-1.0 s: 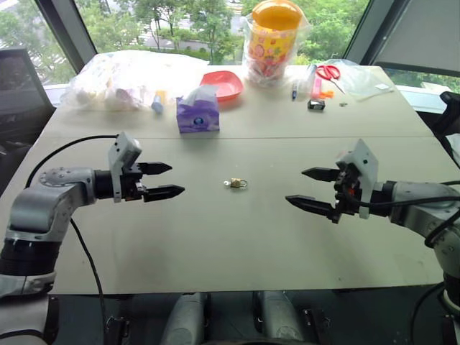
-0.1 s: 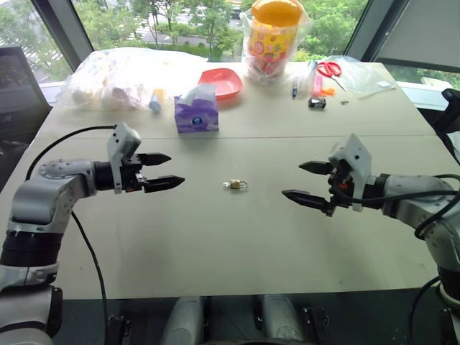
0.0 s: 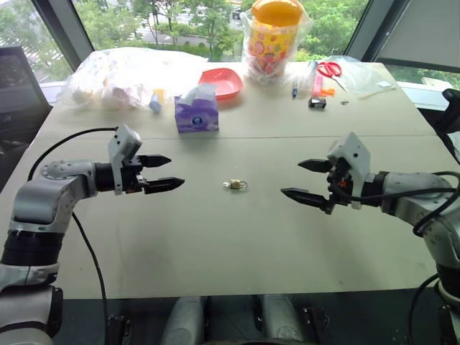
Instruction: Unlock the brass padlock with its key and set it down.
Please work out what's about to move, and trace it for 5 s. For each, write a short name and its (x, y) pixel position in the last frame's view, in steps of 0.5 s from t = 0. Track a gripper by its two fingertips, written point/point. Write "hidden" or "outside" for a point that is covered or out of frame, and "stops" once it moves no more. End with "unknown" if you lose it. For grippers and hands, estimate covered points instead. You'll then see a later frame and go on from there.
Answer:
brass padlock: (239, 185) (236, 185) (237, 183) (231, 182) (246, 129) (247, 125) (246, 124) (245, 125) (244, 125) (245, 126) (249, 130)
small silver key: (226, 185) (224, 185) (225, 183) (219, 182) (232, 130) (234, 127) (234, 126) (233, 126) (231, 127) (232, 128) (236, 130)
left gripper: (172, 160)/(185, 181) (182, 173)/(187, 198) (179, 181)/(184, 207) (180, 181)/(187, 206) (208, 127)/(218, 142) (231, 128)/(234, 133) (237, 124)/(238, 128) (237, 124)/(237, 127) (233, 124)/(235, 128) (232, 124)/(234, 129) (236, 128)/(238, 131)
right gripper: (298, 165)/(280, 190) (258, 167)/(249, 196) (236, 171)/(232, 196) (226, 177)/(224, 185) (238, 122)/(239, 134) (240, 119)/(240, 131) (239, 119)/(239, 130) (238, 119)/(238, 131) (237, 119)/(237, 131) (239, 120)/(238, 132) (242, 124)/(242, 134)

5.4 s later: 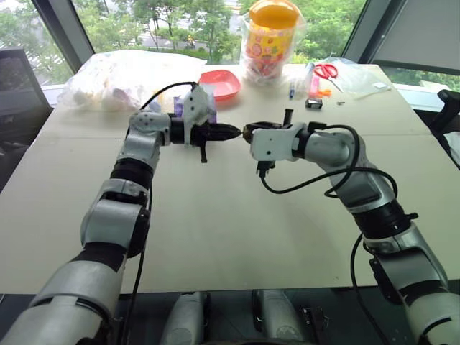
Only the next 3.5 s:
brass padlock: (252, 133) (248, 128) (248, 126) (246, 128) (246, 134) (249, 141) (256, 137) (259, 165)
left gripper: (240, 131)/(241, 133) (237, 125)/(240, 134) (243, 123)/(244, 129) (242, 125)/(243, 130) (244, 131)/(246, 136) (247, 136)/(248, 142) (254, 132)/(256, 138) (258, 160)/(260, 165)
right gripper: (245, 127)/(244, 137) (240, 121)/(240, 134) (239, 119)/(240, 133) (255, 121)/(254, 128) (259, 125)/(257, 129) (257, 137)/(255, 141) (264, 190)/(262, 193) (283, 172)/(282, 175)

